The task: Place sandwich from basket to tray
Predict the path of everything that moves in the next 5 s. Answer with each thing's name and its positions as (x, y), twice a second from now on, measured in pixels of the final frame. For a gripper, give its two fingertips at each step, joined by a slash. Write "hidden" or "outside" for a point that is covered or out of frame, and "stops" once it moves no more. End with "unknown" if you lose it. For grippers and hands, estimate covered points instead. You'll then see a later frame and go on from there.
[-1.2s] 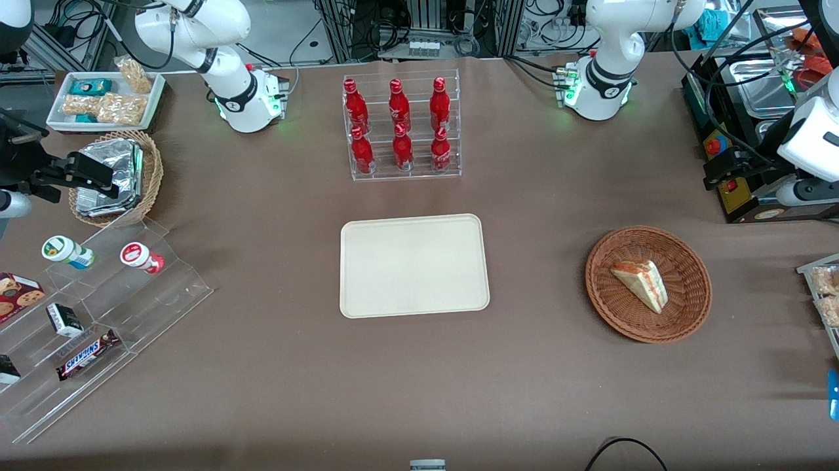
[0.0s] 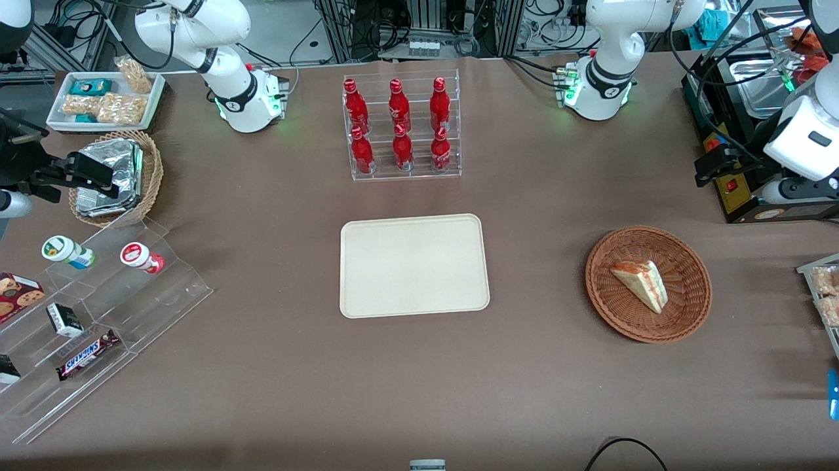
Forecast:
wedge sandwich: (642, 284) (642, 284) (642, 284) (642, 284) (642, 282) (611, 276) (525, 273) (441, 260) (410, 254) stops
gripper: (699, 182)/(754, 178) (689, 218)/(736, 211) (670, 274)/(705, 259) (648, 289)/(669, 261) (637, 289)/(647, 268) (627, 267)/(633, 261) (519, 260)/(525, 258) (435, 250)/(441, 249) (409, 246)/(414, 244) (395, 250)/(419, 244) (430, 236)/(468, 225)

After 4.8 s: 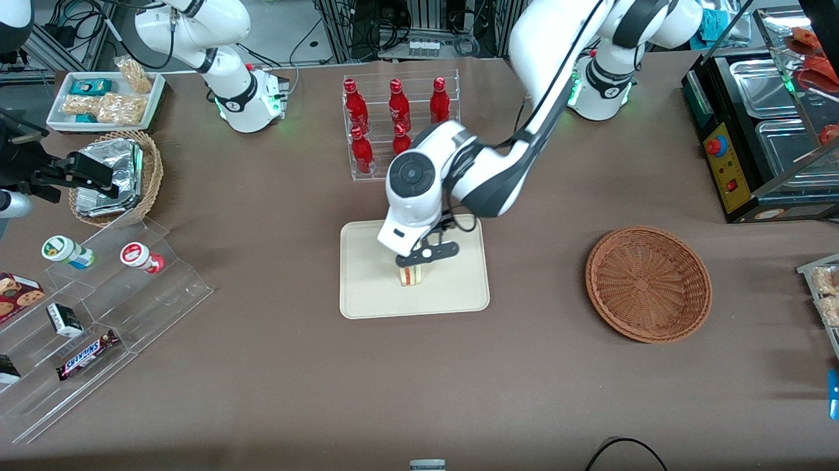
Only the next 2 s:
gripper: (402, 241)/(439, 233) (474, 250)/(513, 238) (547, 246)/(589, 237) (616, 214)/(661, 210) (673, 195)/(725, 195)

